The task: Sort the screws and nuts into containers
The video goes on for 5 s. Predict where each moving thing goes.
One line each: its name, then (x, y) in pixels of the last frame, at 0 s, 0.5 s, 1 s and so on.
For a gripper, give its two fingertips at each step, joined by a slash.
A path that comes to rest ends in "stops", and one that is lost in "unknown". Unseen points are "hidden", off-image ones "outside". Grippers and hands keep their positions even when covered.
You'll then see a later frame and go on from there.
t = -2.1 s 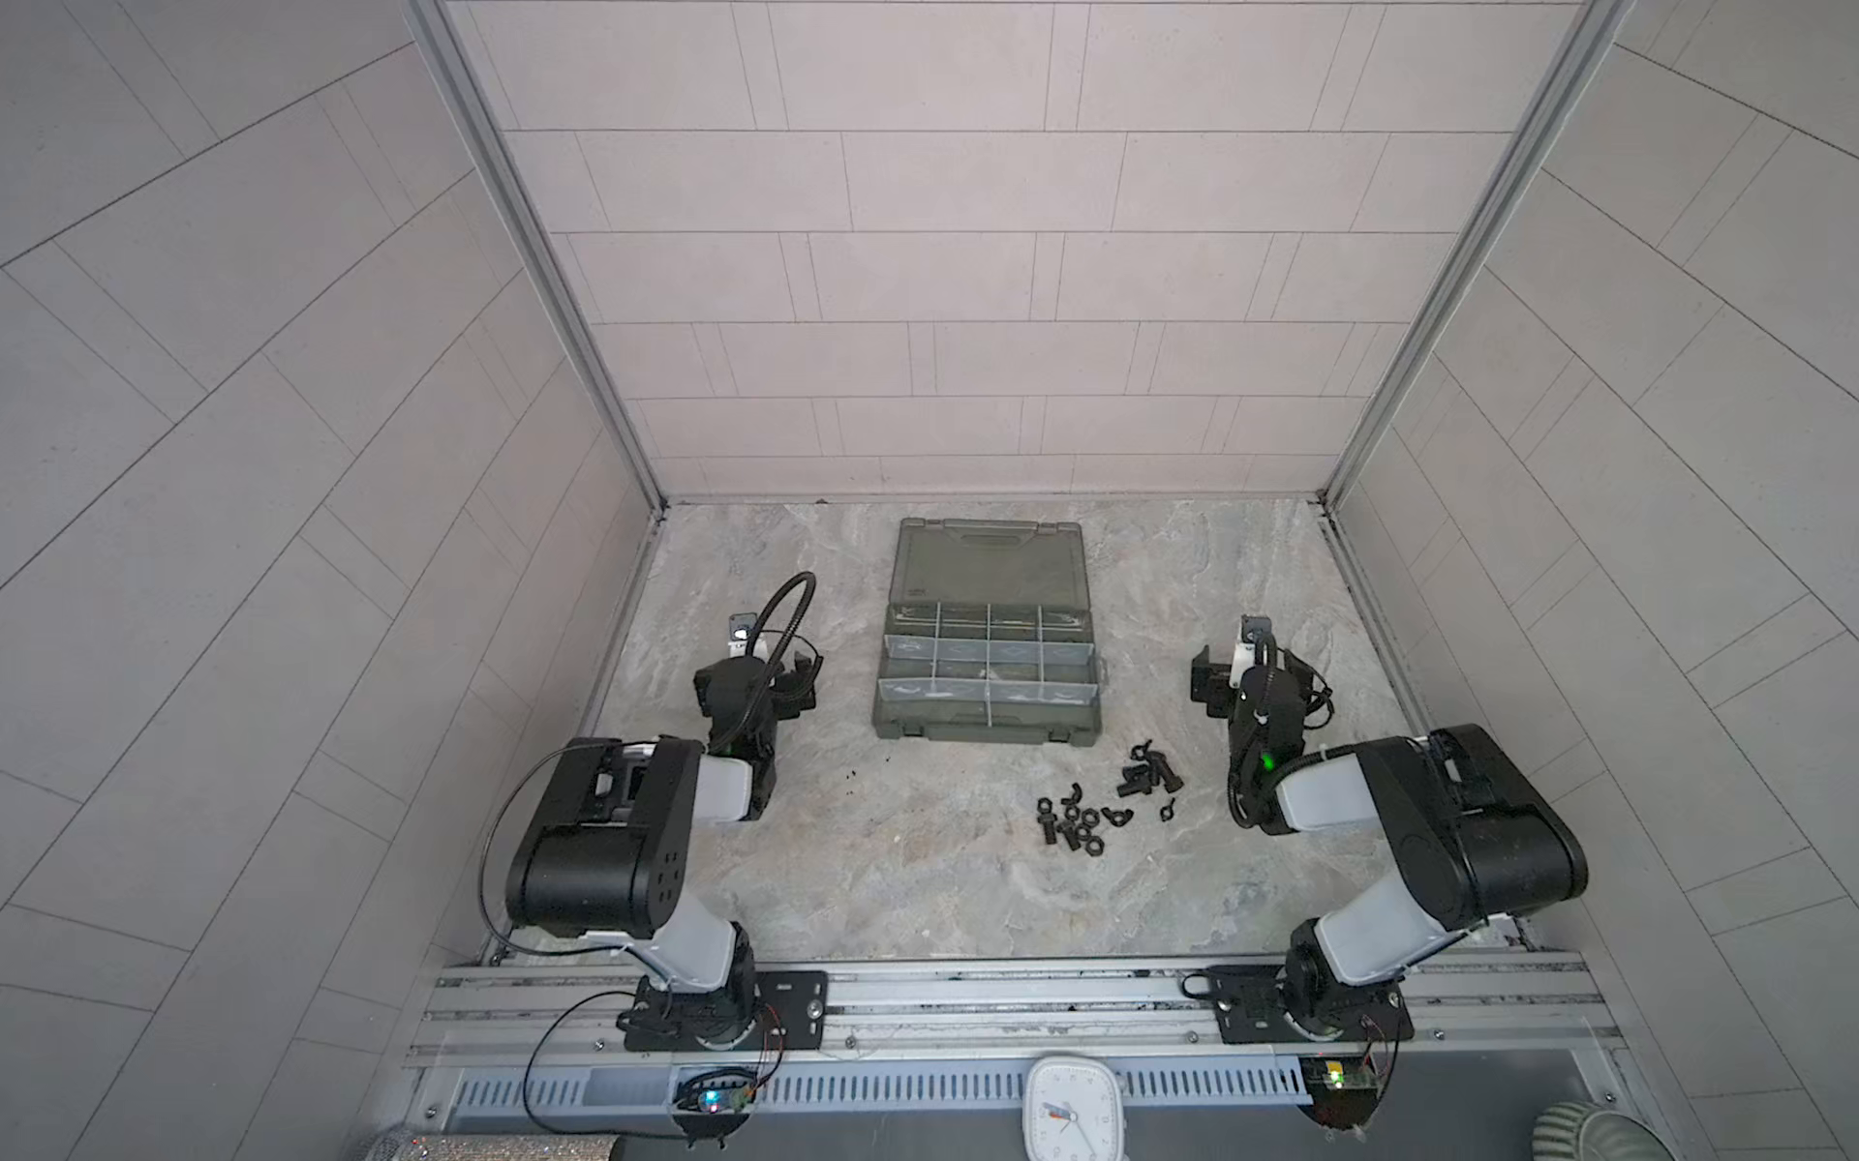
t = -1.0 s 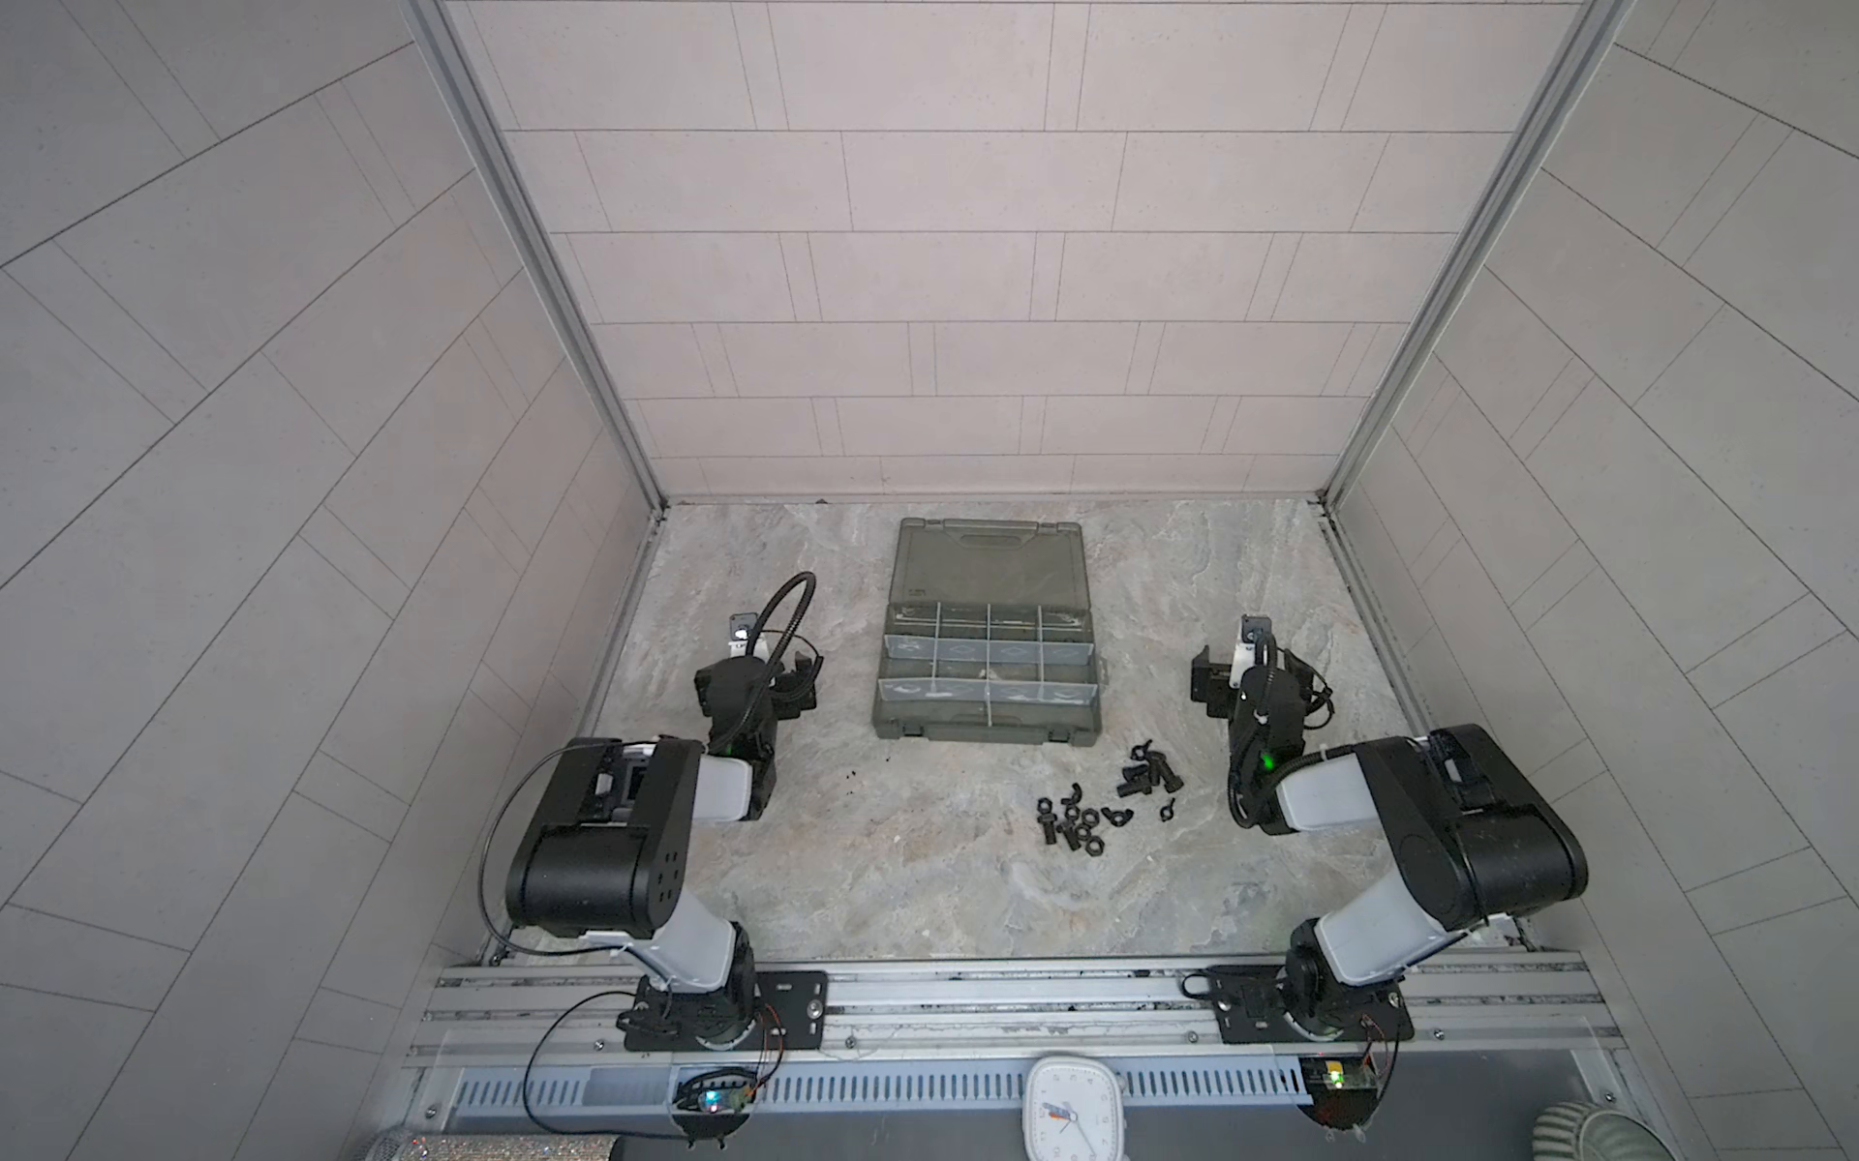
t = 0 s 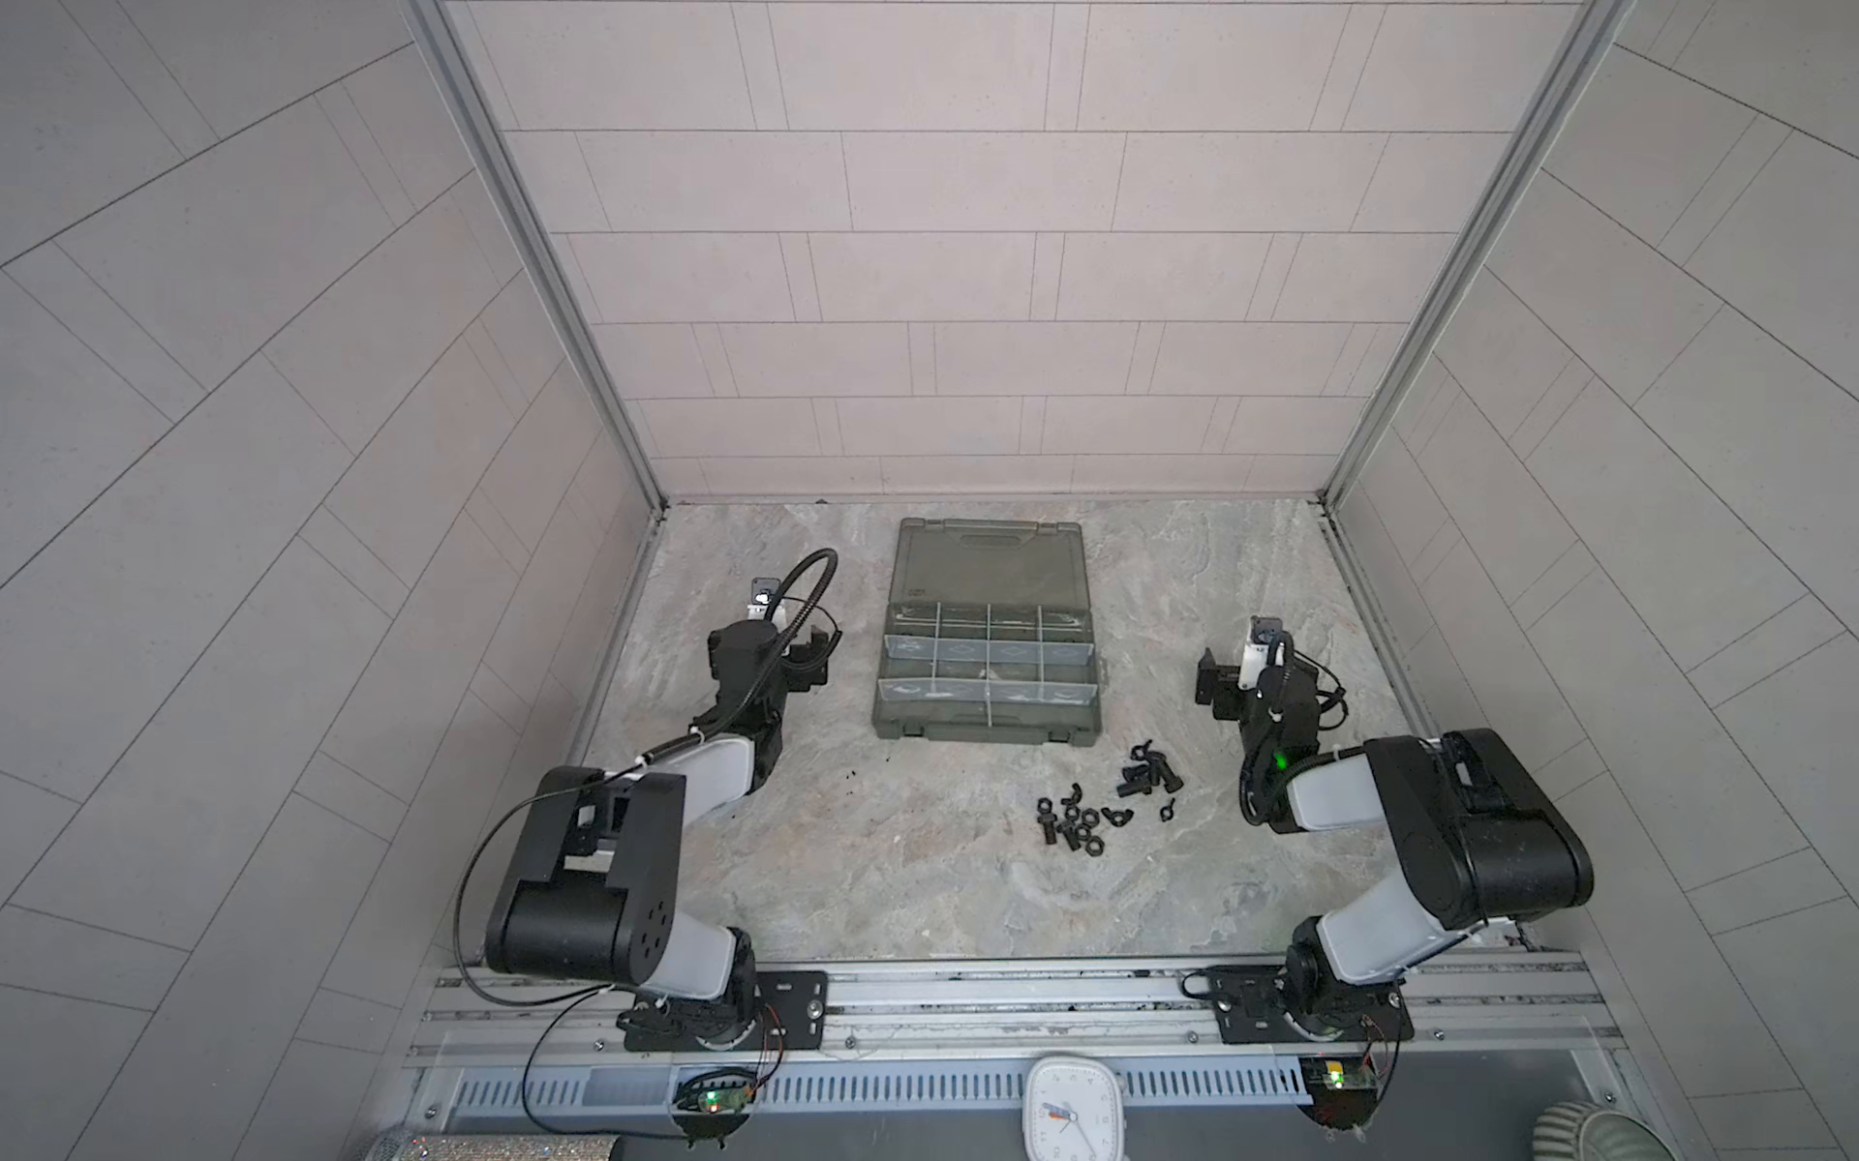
left gripper: (744, 639)/(802, 639) (795, 615)/(859, 618) (843, 605)/(910, 609) (856, 619)/(920, 628) (900, 623)/(954, 641) (903, 630)/(953, 650) (879, 668)/(928, 686) (877, 683)/(923, 701) stops
right gripper: (1229, 670)/(1290, 670) (1219, 648)/(1283, 648) (1208, 651)/(1275, 650) (1223, 691)/(1286, 687) (1190, 733)/(1234, 724) (1188, 766)/(1222, 758) (1195, 779)/(1223, 774) (1174, 783)/(1200, 780) (1162, 778)/(1185, 775) stops

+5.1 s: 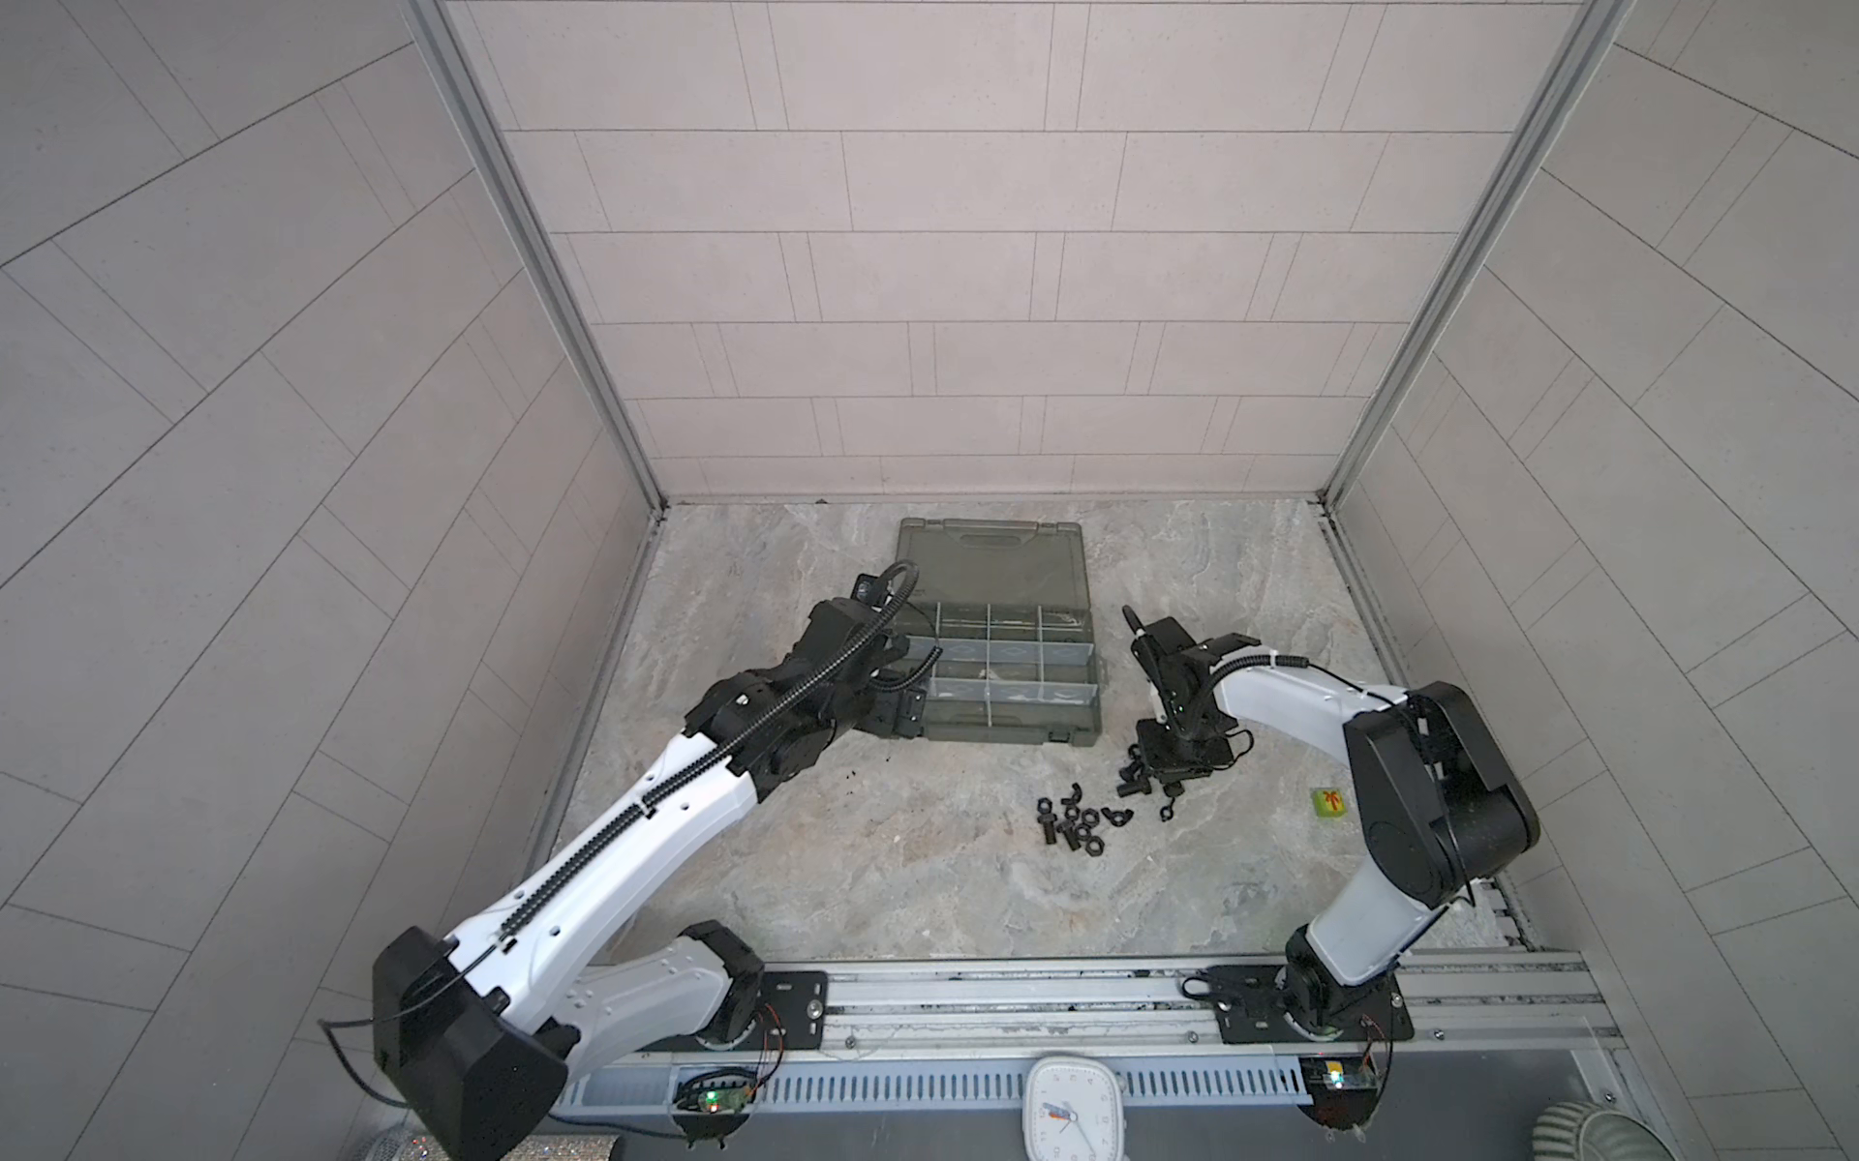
black hex bolt: (1171, 784) (1175, 754) (1147, 724) (1093, 709) (1059, 713) stops
left gripper: (874, 697)/(918, 714) (874, 691)/(918, 710) (893, 688)/(933, 710) (922, 707)/(956, 732) (934, 721)/(966, 747) (941, 711)/(973, 737) (963, 700)/(995, 726) (978, 709)/(1010, 735) (971, 712)/(1003, 738) (962, 717)/(994, 743) (949, 723)/(981, 749)
right gripper: (1162, 781)/(1176, 778) (1166, 751)/(1180, 748) (1139, 721)/(1154, 718) (1087, 706)/(1102, 704) (1062, 701)/(1082, 700) (1092, 698)/(1117, 698) (1148, 723)/(1171, 723) (1149, 760)/(1172, 760) (1143, 763)/(1162, 763) (1143, 753)/(1158, 753) (1140, 727)/(1154, 727)

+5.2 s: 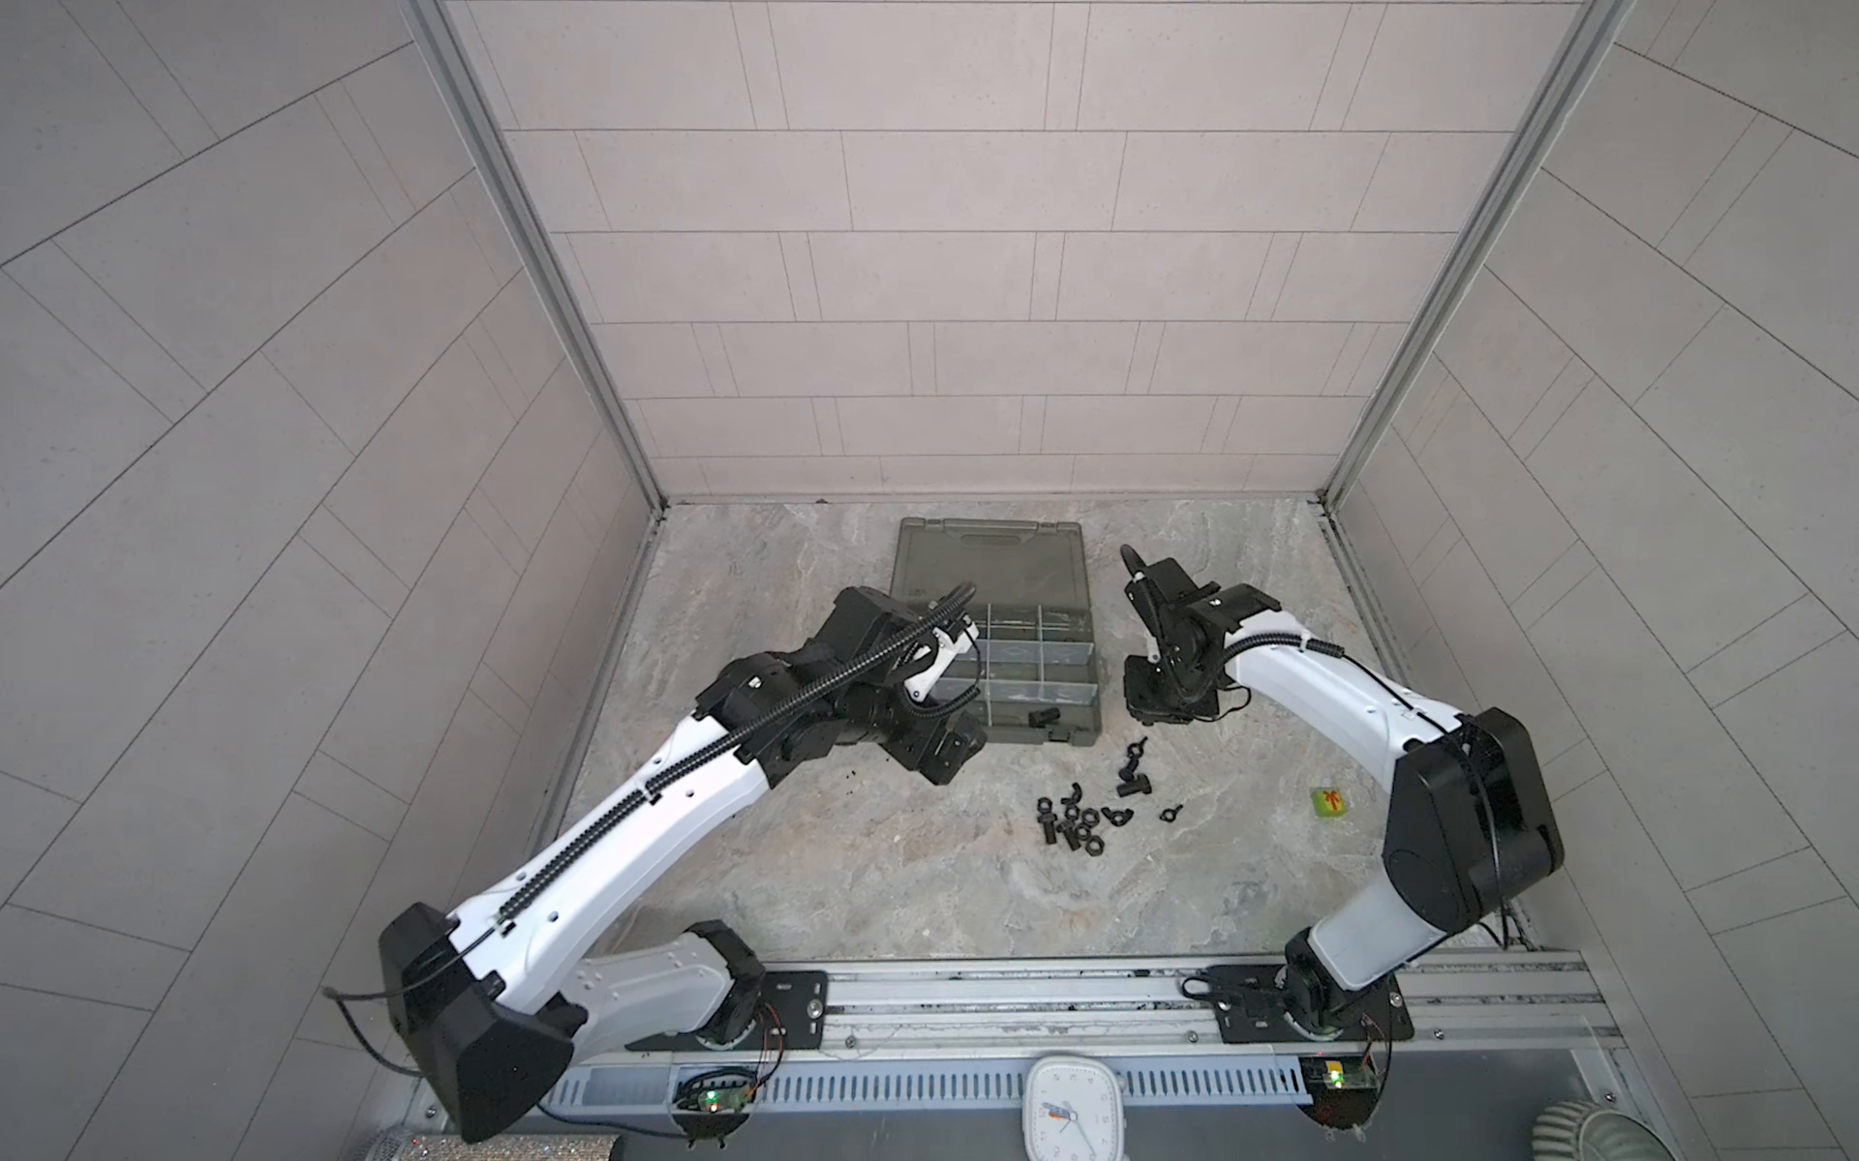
black hex bolt: (1147, 717) (1089, 718) (1075, 720) stops
right gripper: (1139, 717)/(1153, 717) (1083, 718)/(1097, 718) (1067, 720)/(1082, 720) (1060, 717)/(1083, 717) (1069, 708)/(1092, 708) (1124, 760)/(1147, 763) (1124, 779)/(1147, 782) (1124, 785)/(1144, 789) (1126, 778)/(1142, 784) (1136, 778)/(1150, 781) (1136, 761)/(1150, 764)

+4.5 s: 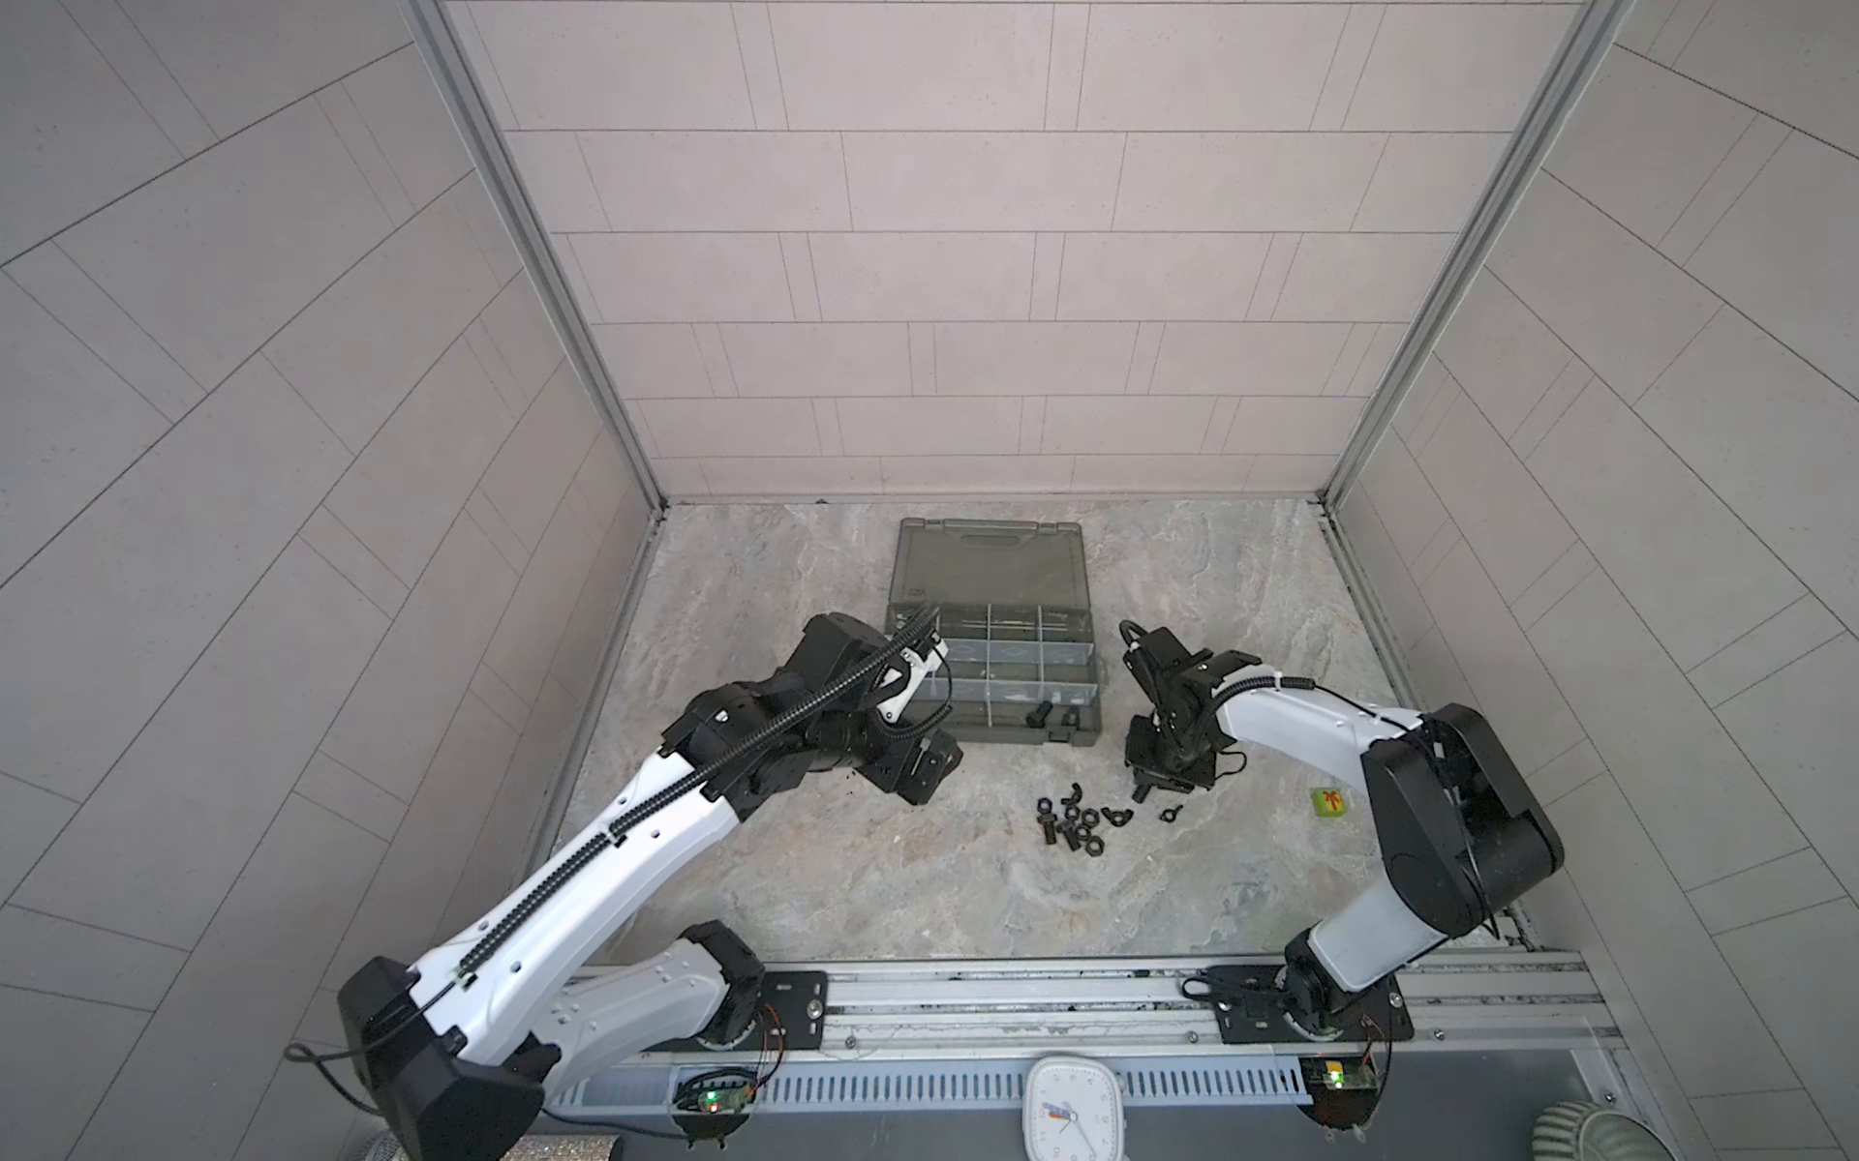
black hex bolt: (1142, 787) (1142, 770) (1113, 720) (1071, 715) stops
left gripper: (924, 743)/(956, 769) (920, 743)/(951, 767) (914, 743)/(945, 768) (910, 741)/(942, 767) (911, 740)/(943, 764) (923, 730)/(954, 753) (936, 717)/(968, 740) stops
right gripper: (1136, 778)/(1150, 781) (1136, 761)/(1150, 764) (1107, 711)/(1122, 714) (1065, 708)/(1080, 711) (1050, 709)/(1072, 712) (1082, 714)/(1106, 717) (1124, 721)/(1148, 724) (1126, 732)/(1149, 737) stops

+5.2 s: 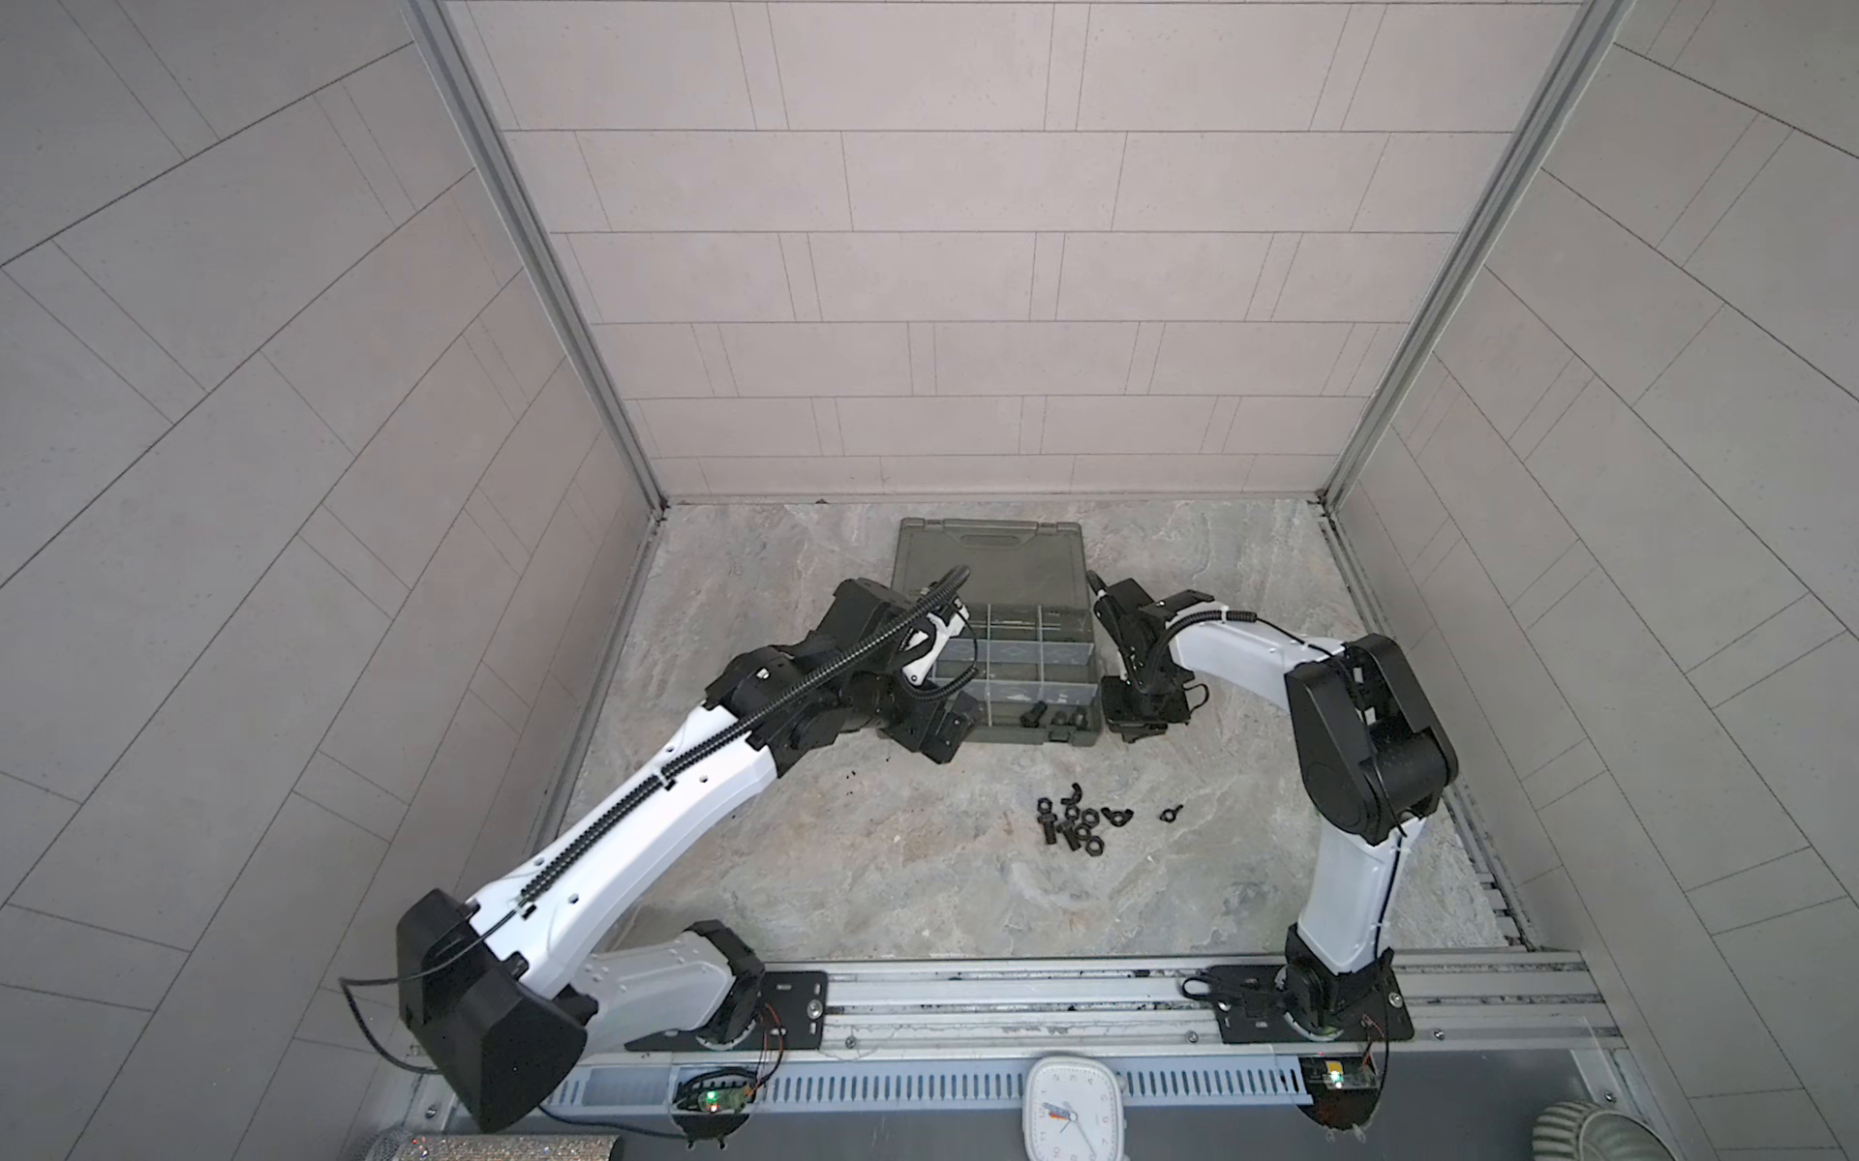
black hex bolt: (1130, 731) (1130, 697) (1086, 691) (1069, 708) (1069, 714) hidden hidden hidden hidden hidden hidden
black hex bolt: (1069, 833) (1069, 833) (1069, 833) (1069, 833) (1069, 833) (1069, 833) (1069, 833) (1068, 834) (1065, 834) (1057, 824) (1051, 743)
left gripper: (932, 711)/(964, 734) (924, 714)/(956, 737) (912, 717)/(944, 740) (909, 720)/(944, 743) (908, 722)/(943, 746) (902, 742)/(939, 765) (891, 759)/(928, 783) (885, 765)/(923, 790) (884, 768)/(921, 792) (886, 763)/(924, 789) (900, 746)/(935, 769)
right gripper: (1121, 729)/(1136, 734) (1121, 694)/(1136, 700) (1081, 688)/(1095, 694) (1060, 700)/(1081, 705) (1067, 701)/(1087, 707) (1071, 777)/(1091, 783) (1063, 824)/(1084, 830) (1053, 835)/(1074, 838) (1056, 831)/(1070, 834) (1049, 821)/(1063, 824) (1046, 740)/(1060, 743)

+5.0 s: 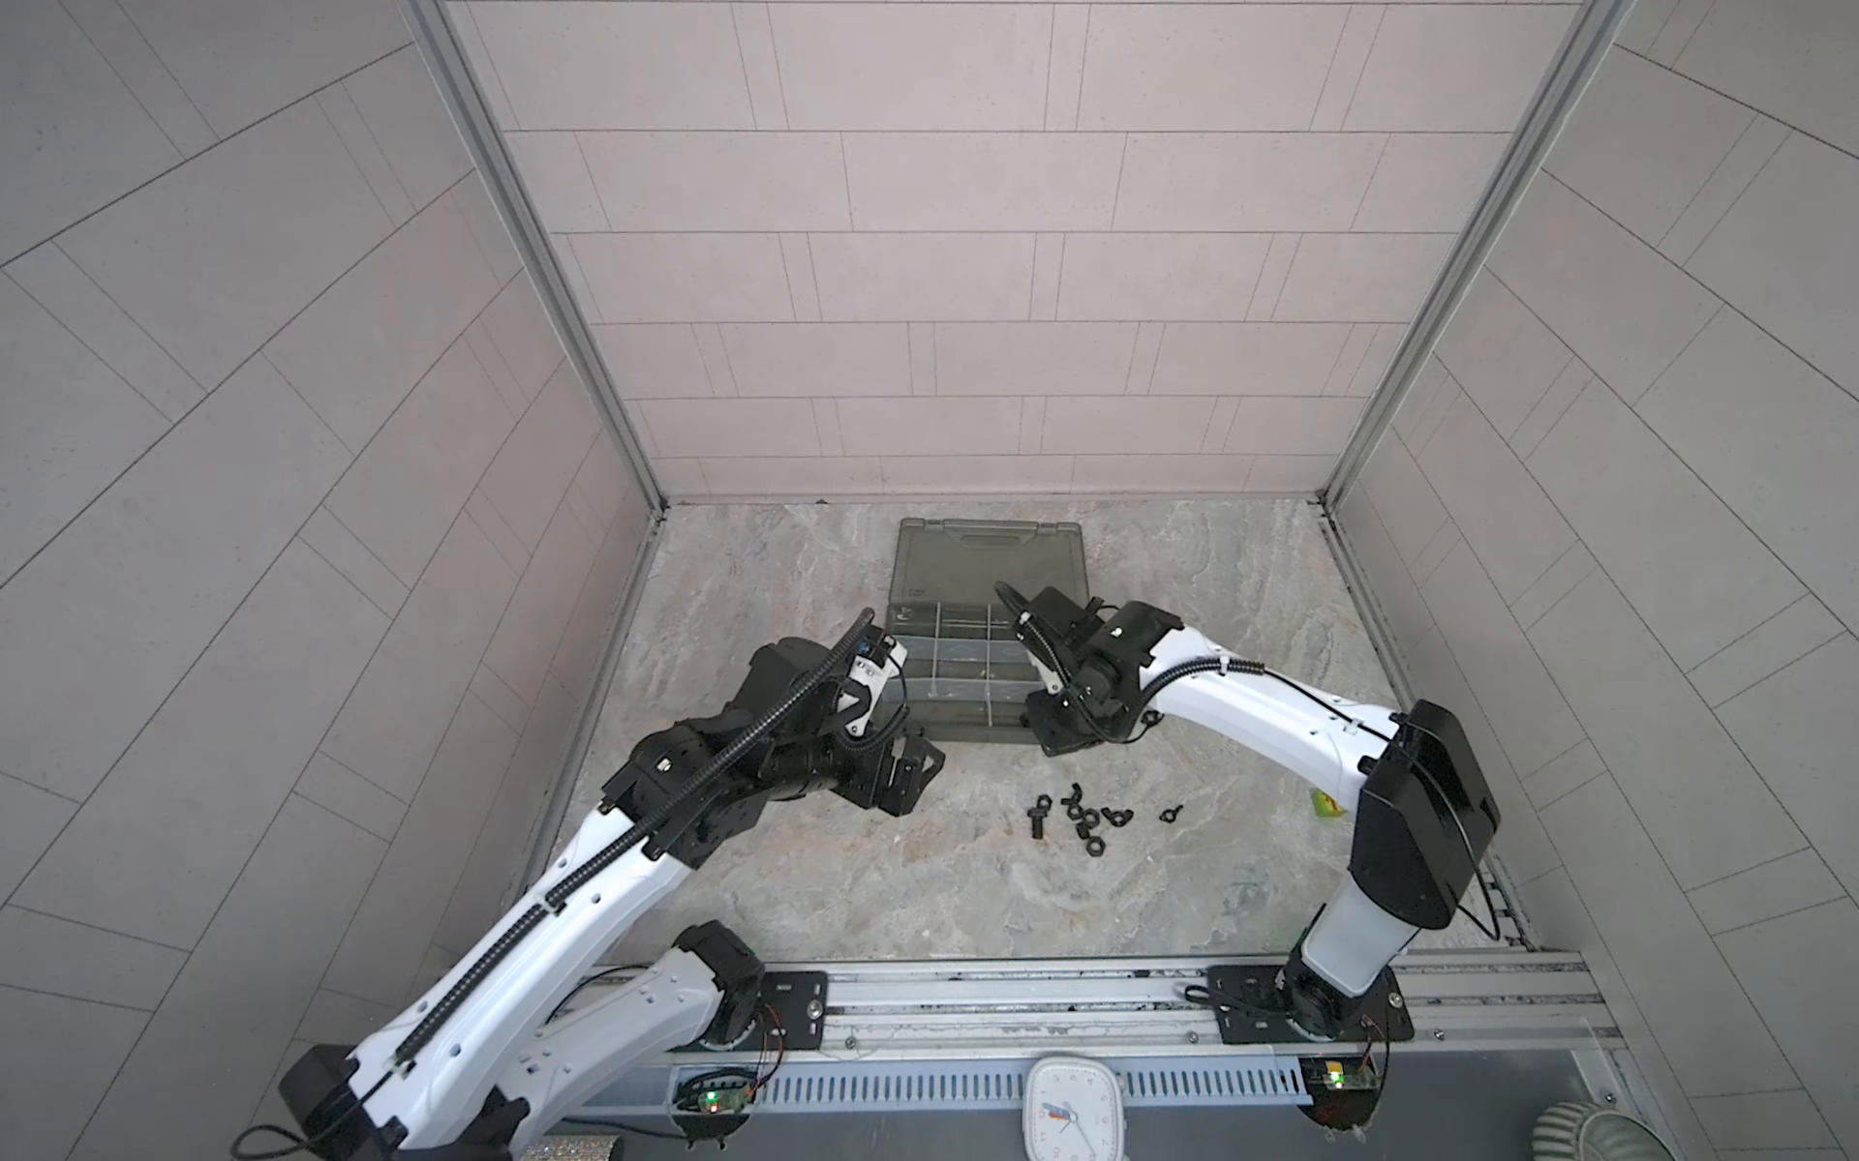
left gripper: (900, 746)/(935, 769) (936, 705)/(968, 728) (945, 692)/(977, 716) (924, 714)/(959, 737) (902, 738)/(941, 761) (890, 751)/(930, 774) stops
right gripper: (1046, 740)/(1060, 743) (1052, 713)/(1069, 716) (1059, 701)/(1081, 704) (1055, 742)/(1079, 744) (1041, 792)/(1063, 795) (1026, 814)/(1047, 817) (1025, 816)/(1046, 819) (1025, 817)/(1045, 819) (1023, 823)/(1044, 823) stops

